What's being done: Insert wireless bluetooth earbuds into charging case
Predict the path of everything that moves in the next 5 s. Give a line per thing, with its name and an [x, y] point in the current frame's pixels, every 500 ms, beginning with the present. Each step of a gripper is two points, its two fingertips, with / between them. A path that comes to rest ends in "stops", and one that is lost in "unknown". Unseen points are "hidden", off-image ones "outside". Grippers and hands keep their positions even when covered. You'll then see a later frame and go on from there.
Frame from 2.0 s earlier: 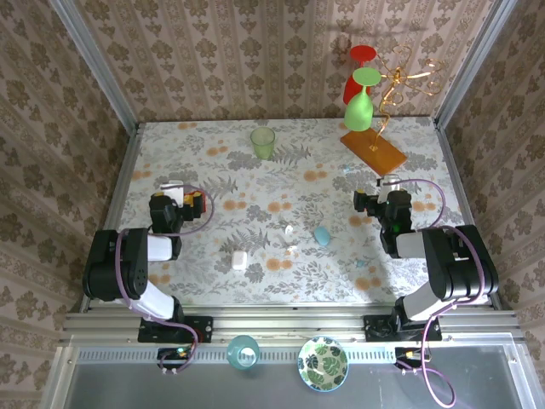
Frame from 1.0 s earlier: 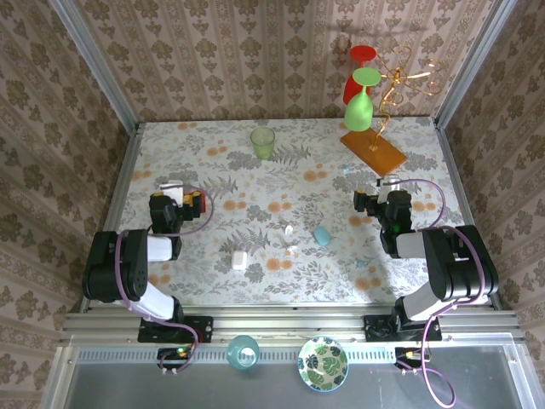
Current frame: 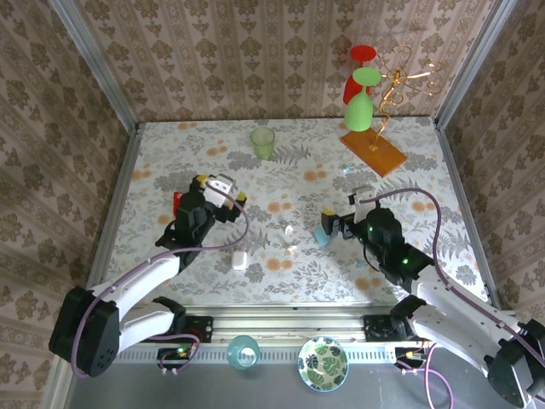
light blue charging case: [322, 236] [322, 236] [322, 236] [323, 236] [325, 236] [326, 236] [328, 235] [325, 227] [319, 216] [313, 211] [311, 210]
robot's left gripper: [209, 178]/[239, 191] [228, 187]/[254, 205] [231, 187]/[257, 206] [231, 187]/[257, 206] [234, 190]/[259, 209] [235, 191]/[260, 209] [237, 190]/[262, 209] [269, 197]/[288, 224] [294, 200]/[309, 227] [305, 201]/[314, 219] [307, 203]/[313, 218]
robot's right gripper: [326, 209]/[356, 200] [319, 241]/[343, 232] [315, 240]/[333, 234] [317, 230]/[334, 228] [317, 225]/[342, 224] [318, 230]/[337, 230] [322, 231]/[332, 231] [322, 215]/[331, 217] [316, 204]/[322, 211] [313, 203]/[317, 212] [311, 202]/[315, 211]

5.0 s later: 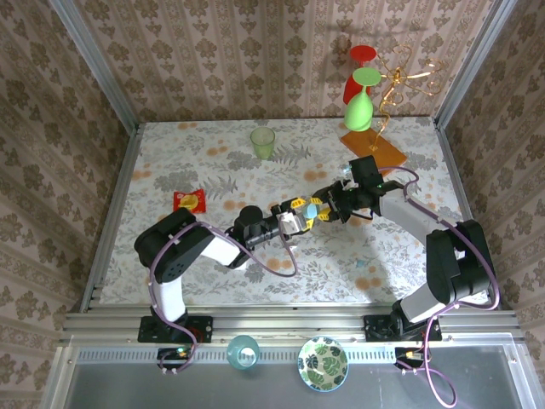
light blue charging case: [311, 210] [313, 209] [297, 200] [287, 199] [285, 208] stops
robot's left gripper: [307, 203]/[313, 218] [308, 205]/[313, 215] [297, 200]/[301, 210] [280, 192]/[285, 201] [281, 205]/[284, 215] [282, 211]/[284, 222] [282, 208]/[284, 223] [281, 205]/[285, 229] [284, 211]/[287, 228] [285, 208]/[288, 223] [285, 207]/[289, 223]
robot's right gripper: [311, 202]/[315, 211] [310, 199]/[316, 212] [315, 178]/[329, 195] [321, 191]/[340, 180] [298, 228]/[300, 204] [290, 224]/[290, 204] [290, 221]/[290, 212] stops

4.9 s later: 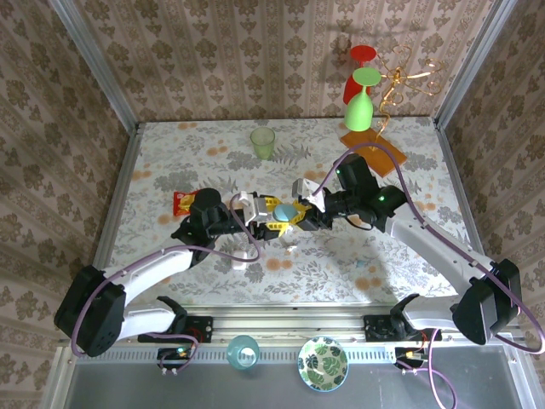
robot's right gripper: [290, 219]/[291, 210] [290, 218]/[291, 210] [289, 218]/[290, 209] [289, 218]/[290, 209] [290, 217]/[291, 209] [290, 222]/[292, 205] [290, 218]/[293, 199] [291, 208]/[297, 187] [294, 201]/[303, 179] [312, 201]/[332, 177] [348, 210]/[375, 210]

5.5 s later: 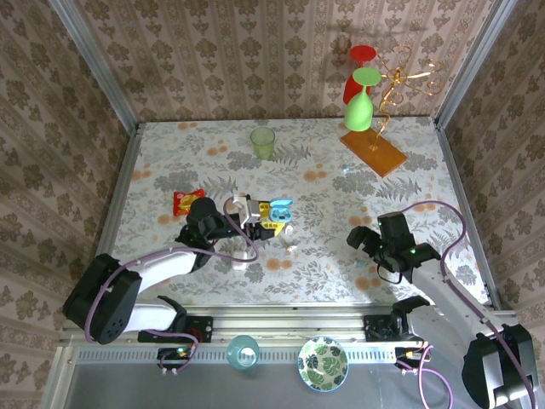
light blue earbud: [360, 263] [360, 263] [360, 263] [360, 264] [360, 264] hidden hidden hidden hidden hidden [329, 244]
robot's right gripper: [353, 238]/[378, 253] [357, 250]/[369, 262] [357, 260]/[362, 268] [357, 259]/[361, 265] [358, 261]/[361, 264] [349, 244]/[352, 245] [332, 241]/[339, 242] [328, 235]/[335, 236] [328, 236]/[336, 237] [330, 238]/[339, 240] [324, 240]/[333, 242]

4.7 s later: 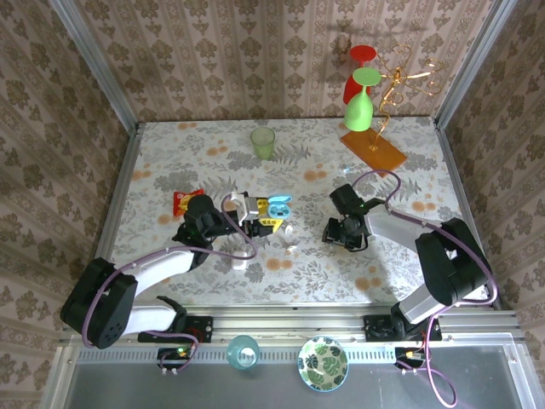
light blue charging case: [278, 207] [278, 208] [274, 208] [255, 199] [251, 198] [251, 198] [251, 198] [251, 198] [255, 200] [261, 204] [267, 203]
light blue earbud: hidden [329, 244] [329, 244] hidden hidden hidden hidden [324, 231] [311, 223] [308, 215] [299, 208]
robot's left gripper: [279, 207]/[282, 218] [279, 208]/[281, 218] [274, 208]/[277, 218] [255, 200]/[260, 210] [252, 198]/[257, 207] [252, 198]/[257, 207] [252, 198]/[257, 207] [252, 198]/[257, 208] [256, 201]/[260, 210] [264, 206]/[268, 216] [269, 204]/[273, 213]
robot's right gripper: [326, 240]/[336, 243] [322, 236]/[331, 238] [328, 233]/[337, 233] [327, 235]/[336, 233] [324, 241]/[332, 239] [325, 244]/[331, 241] [326, 243]/[330, 242] [319, 225]/[323, 226] [309, 216]/[312, 218] [308, 210]/[310, 212] [305, 198]/[307, 201]

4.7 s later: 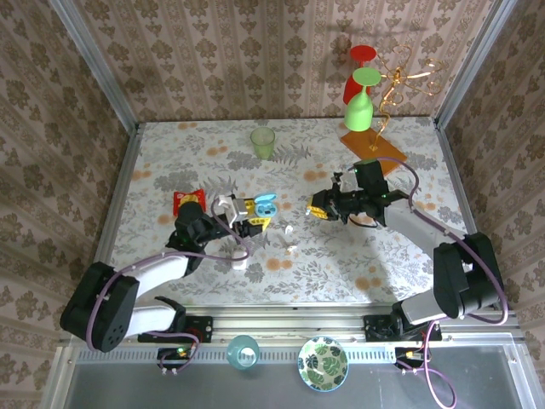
light blue charging case: [265, 205] [269, 201] [271, 198] [270, 198] [269, 197] [269, 196] [269, 195] [267, 194] stops
light blue earbud: [307, 211] [293, 205] [282, 202] [275, 201] [269, 200] [266, 200] [266, 199] [264, 198] stops
robot's left gripper: [266, 206]/[270, 216] [270, 200]/[274, 210] [271, 199]/[275, 208] [271, 197]/[275, 206] [271, 196]/[275, 206] [270, 197]/[275, 206] [270, 196]/[274, 205] [267, 193]/[272, 202] stops
robot's right gripper: [308, 206]/[309, 208] [297, 200]/[299, 203] [279, 193]/[280, 195] [269, 195]/[271, 196] [265, 196]/[267, 197] [263, 196]/[267, 197] [270, 193]/[277, 194] [326, 174]/[339, 177] [340, 169]/[352, 173] [345, 162]/[353, 165] [347, 162]/[353, 165]

